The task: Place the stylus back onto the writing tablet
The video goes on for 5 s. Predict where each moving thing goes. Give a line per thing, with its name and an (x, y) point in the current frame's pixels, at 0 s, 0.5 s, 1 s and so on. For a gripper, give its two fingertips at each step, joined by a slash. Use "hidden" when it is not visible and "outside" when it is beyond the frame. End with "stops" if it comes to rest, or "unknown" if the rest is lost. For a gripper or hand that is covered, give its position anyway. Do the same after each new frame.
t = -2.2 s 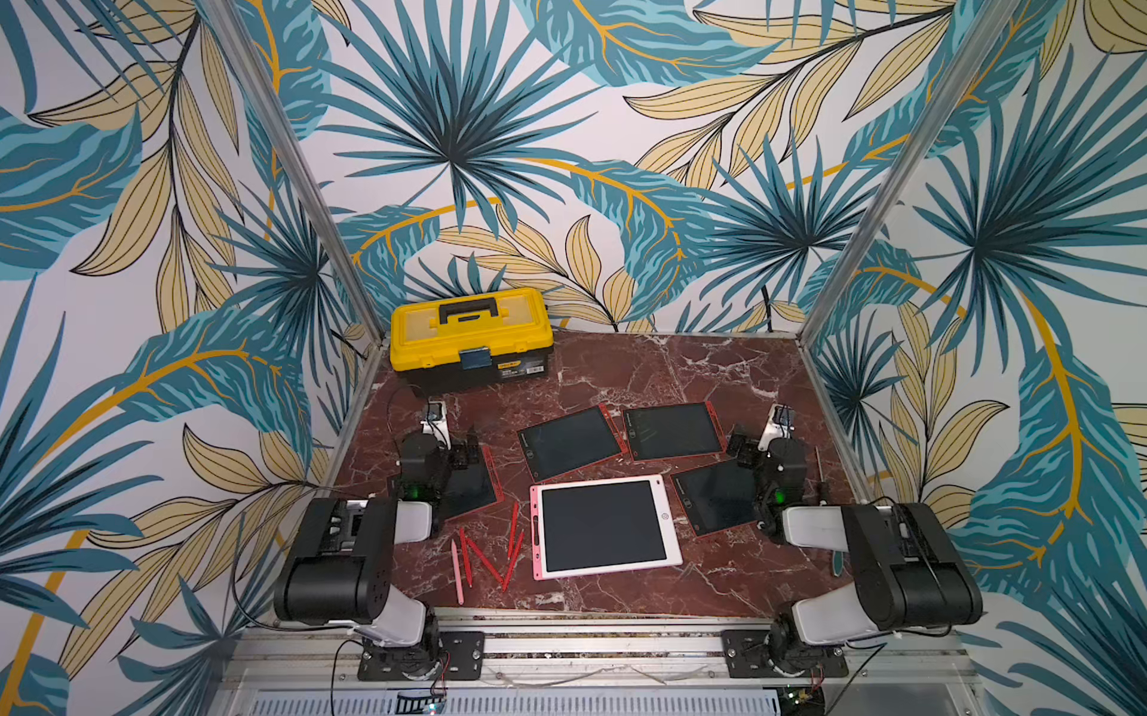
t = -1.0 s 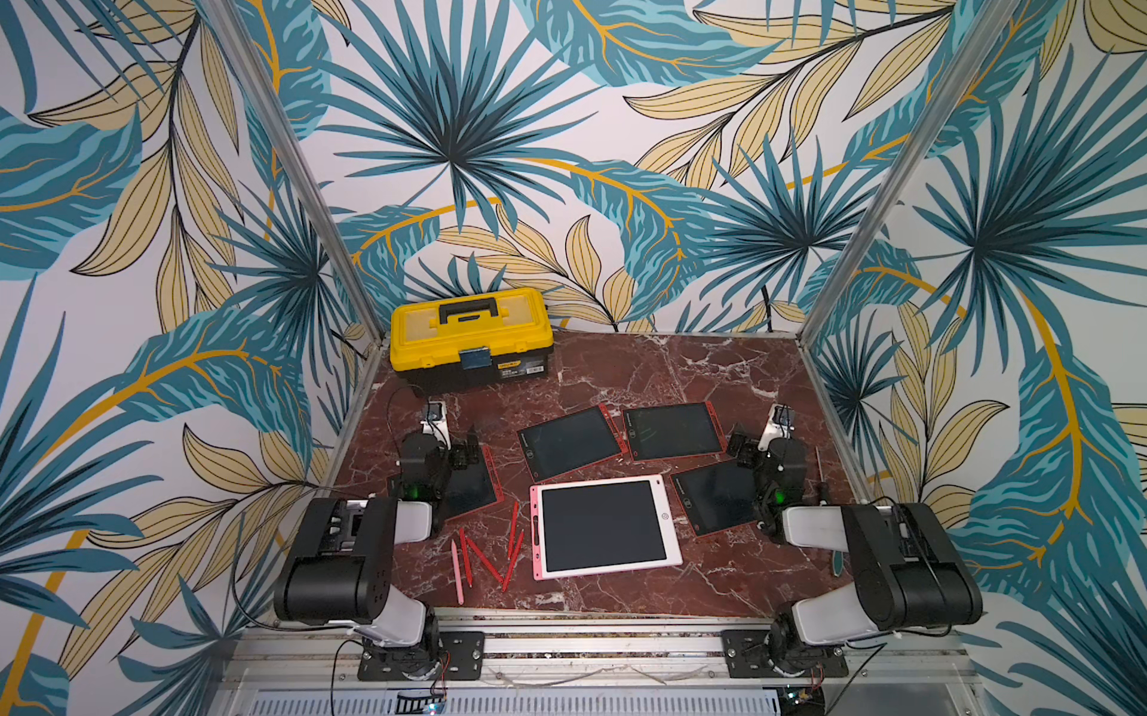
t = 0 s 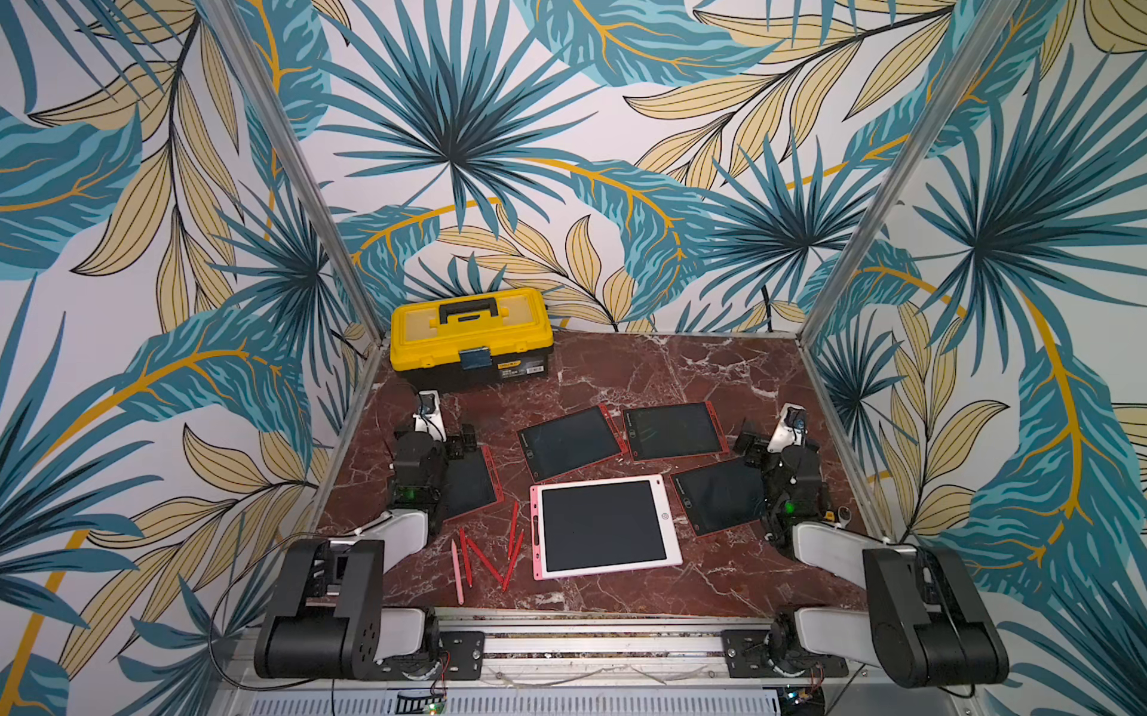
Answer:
left gripper: (444, 431)/(471, 428) (455, 426)/(480, 422) (466, 456)/(489, 453) (482, 490)/(504, 485) (494, 509)/(517, 504) (496, 513)/(520, 509) (499, 515)/(523, 512) stops
right gripper: (740, 430)/(760, 437) (742, 415)/(760, 430) (715, 426)/(726, 446) (694, 434)/(706, 453) (681, 442)/(693, 463) (653, 463)/(666, 484) (630, 479)/(645, 503) (622, 485)/(639, 510) (618, 489)/(637, 514) stops

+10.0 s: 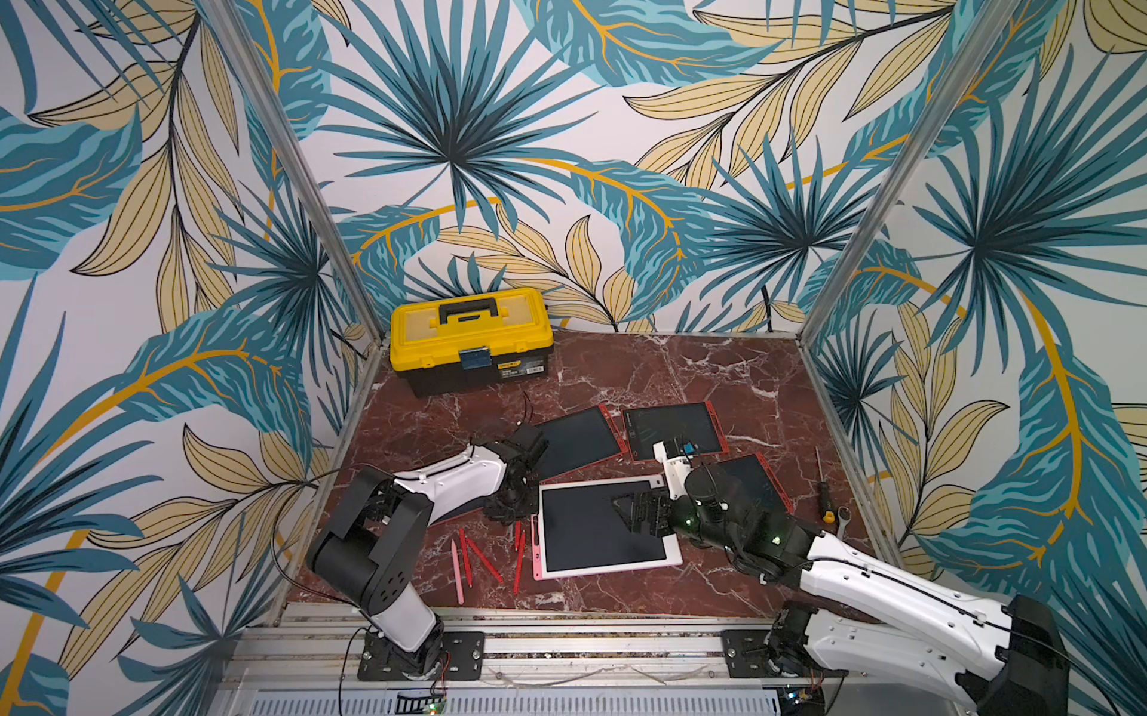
red stylus: (518, 528) (518, 528) (518, 527) (518, 525) (518, 524) (518, 524) (518, 523) (514, 515) (505, 496) (495, 480) (494, 479)
left gripper: (514, 516)/(523, 514) (514, 516)/(523, 514) (514, 514)/(523, 512) (514, 512)/(523, 510) (514, 510)/(523, 508) (514, 510)/(523, 508) (514, 510)/(523, 508) (510, 504)/(519, 502) (500, 489)/(509, 487) (487, 469)/(496, 467) (487, 469)/(496, 467)

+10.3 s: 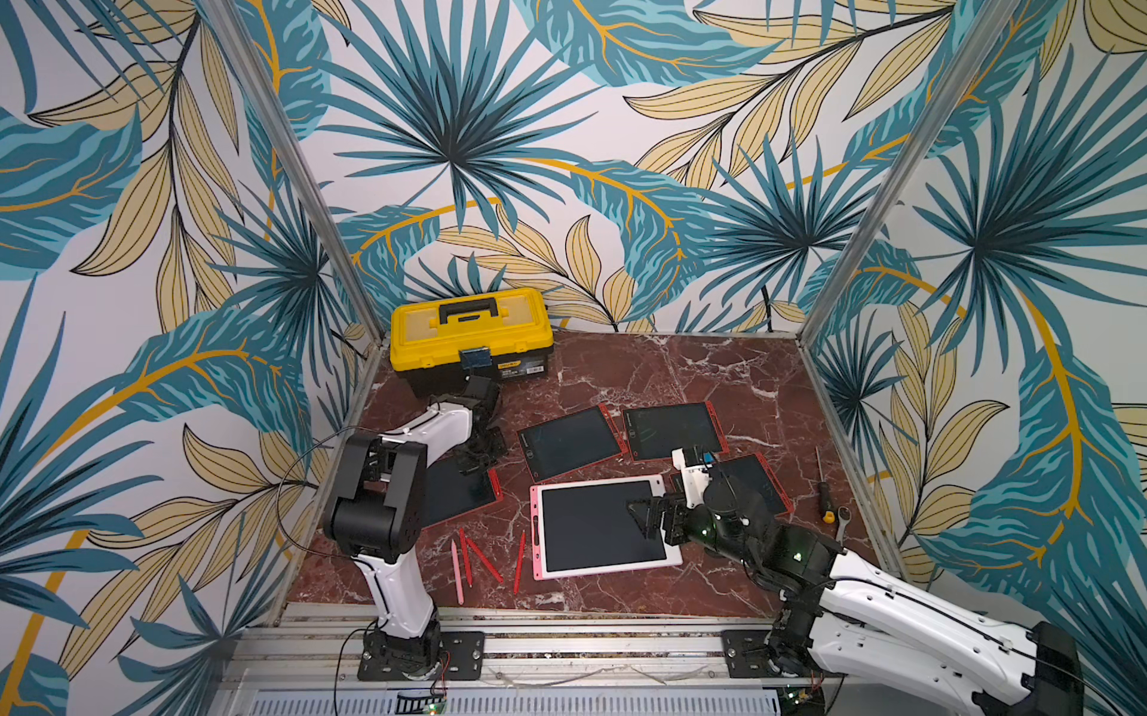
red stylus: (491, 474) (492, 474) (492, 473) (493, 472) (493, 471) (493, 469) hidden hidden hidden (473, 447) (473, 447)
red-framed writing tablet: (443, 490) (443, 490) (443, 490) (443, 490) (443, 490) (443, 490) (437, 482) (432, 474) stops
left gripper: (482, 465)/(500, 462) (478, 474)/(496, 469) (474, 483)/(492, 477) (473, 491)/(491, 483) (479, 494)/(496, 484) (486, 497)/(502, 485) (486, 484)/(502, 472) (485, 475)/(501, 463) (490, 499)/(508, 485) (490, 521)/(509, 507) (468, 539)/(491, 526)

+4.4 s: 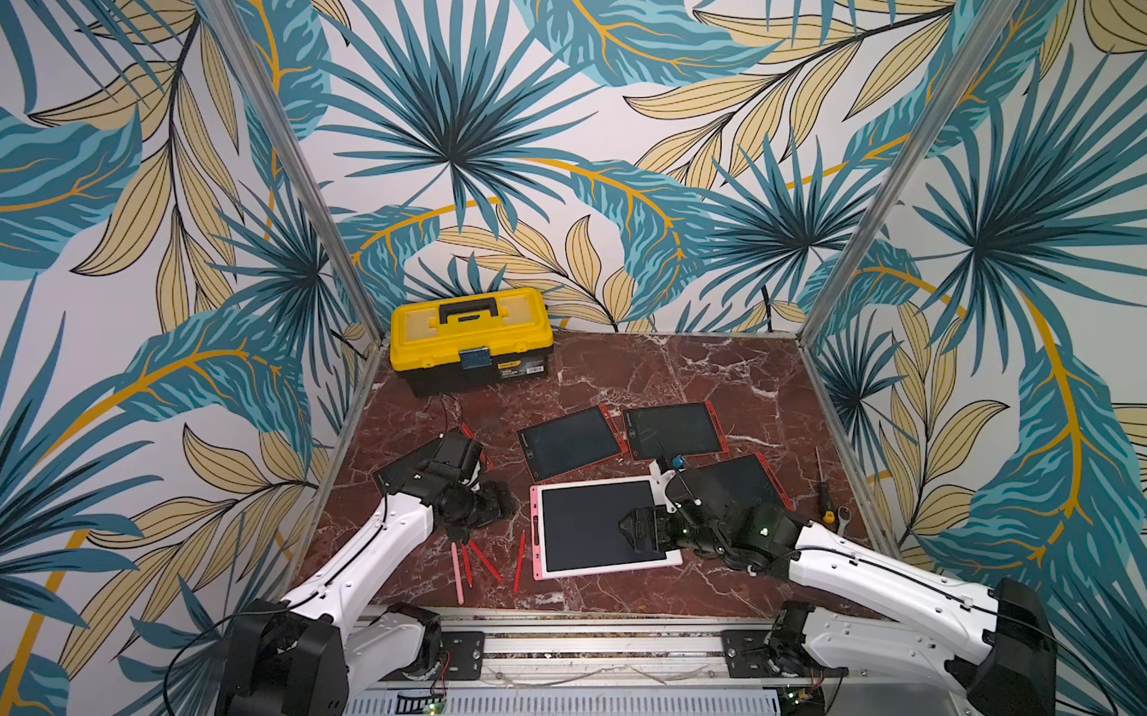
left gripper: (495, 517)/(513, 503) (472, 535)/(495, 522) (455, 550)/(482, 538) (450, 557)/(478, 544) (450, 558)/(477, 544) (450, 558)/(476, 544) (454, 554)/(474, 543) stops

